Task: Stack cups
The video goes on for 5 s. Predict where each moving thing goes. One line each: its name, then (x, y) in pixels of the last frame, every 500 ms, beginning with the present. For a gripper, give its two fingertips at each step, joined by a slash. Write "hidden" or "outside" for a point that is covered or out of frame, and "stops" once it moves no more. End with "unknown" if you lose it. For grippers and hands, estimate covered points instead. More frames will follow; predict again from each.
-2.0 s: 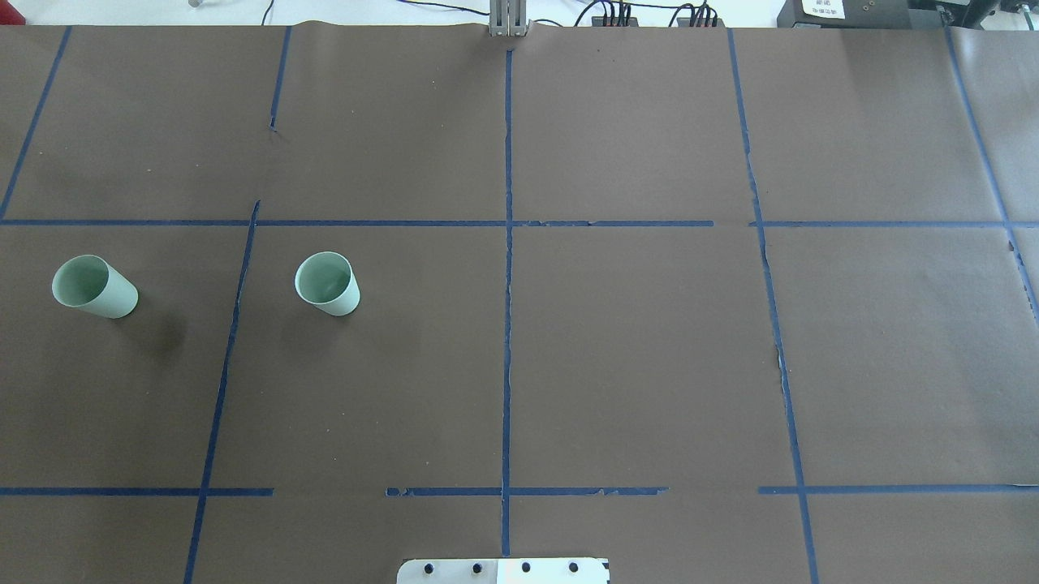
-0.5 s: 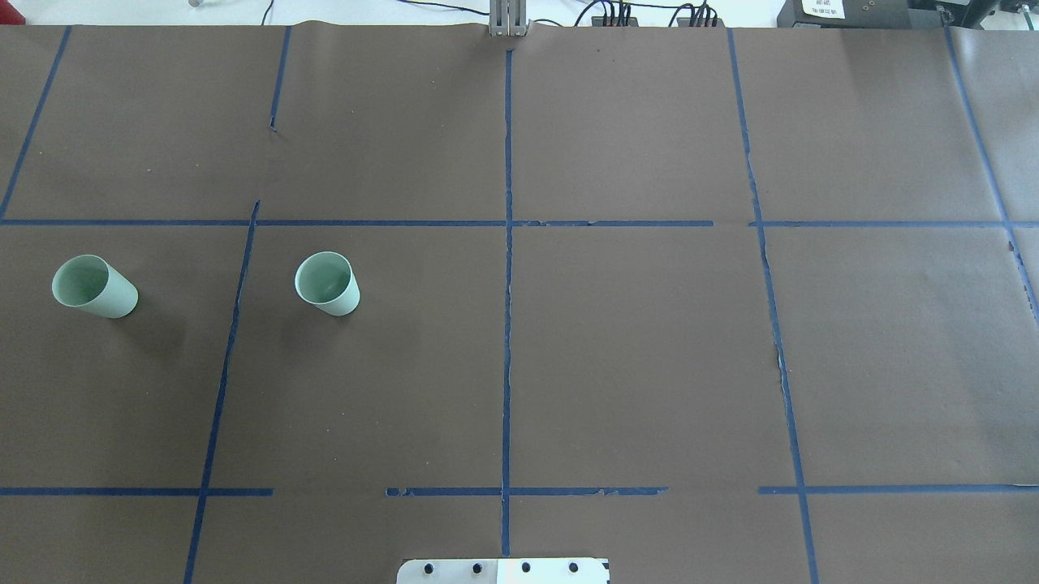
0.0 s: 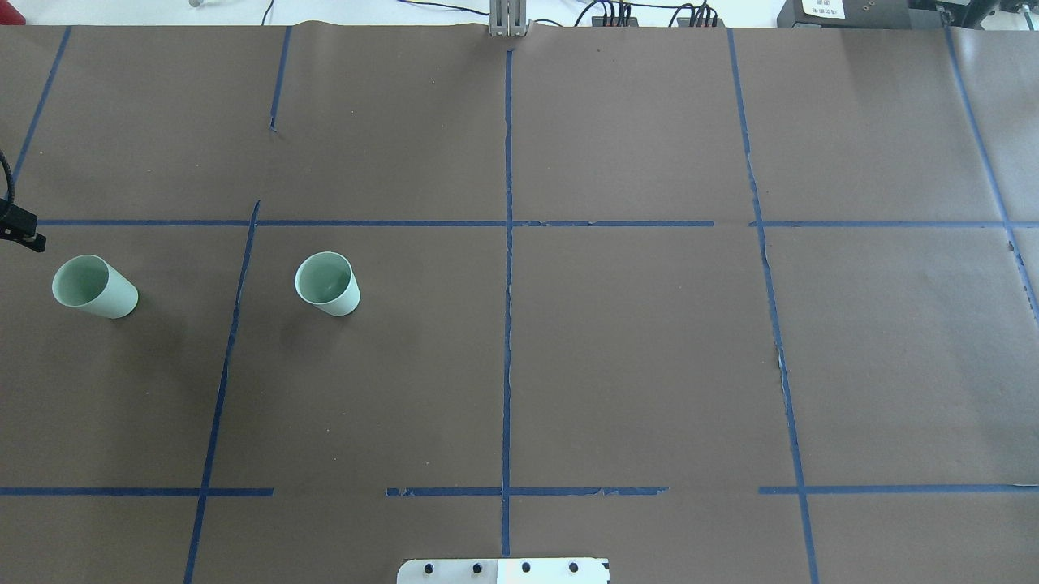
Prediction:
pale green cup: (94, 287) (94, 287) (94, 287) (94, 287) (91, 292) (94, 290) (104, 236) (133, 190) (244, 230) (302, 254) (309, 258)
robot's left gripper: outside/(40, 247) (5, 277)/(69, 273) (19, 291)/(82, 288) (35, 297)/(90, 295) (67, 299)/(74, 298) (64, 283)/(67, 283) (32, 219)/(36, 218) (108, 205)/(111, 204) (240, 251)/(243, 249) (278, 266)/(280, 265) (286, 268)/(288, 267)

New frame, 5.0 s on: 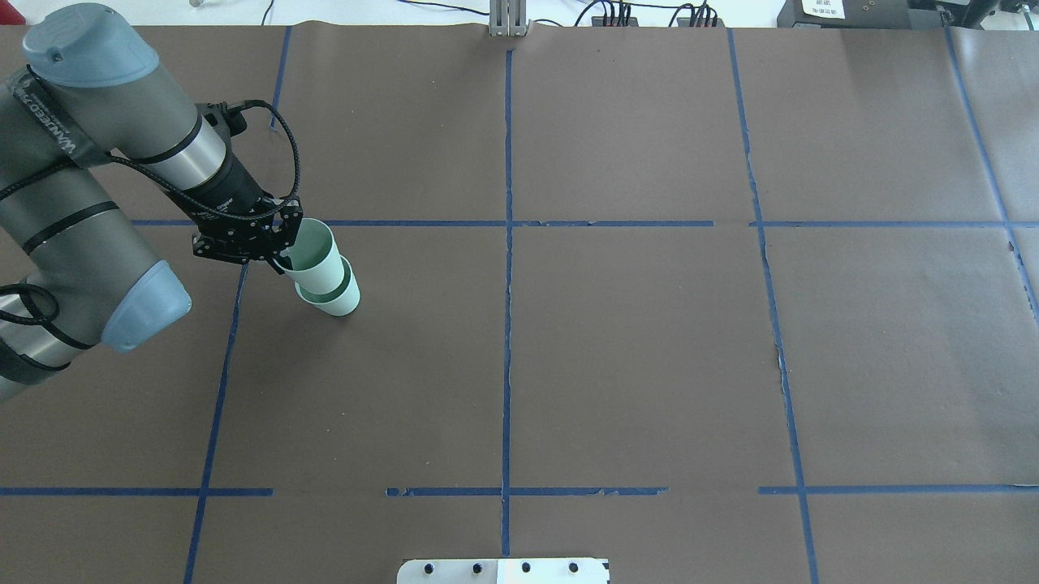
pale green cup: (310, 258) (313, 258) (323, 279) stops
robot's left gripper: (286, 268)/(289, 267) (289, 267)/(292, 266) (274, 270)/(304, 259) (204, 215)/(268, 188) (8, 137)/(80, 127) outside outside outside outside outside outside

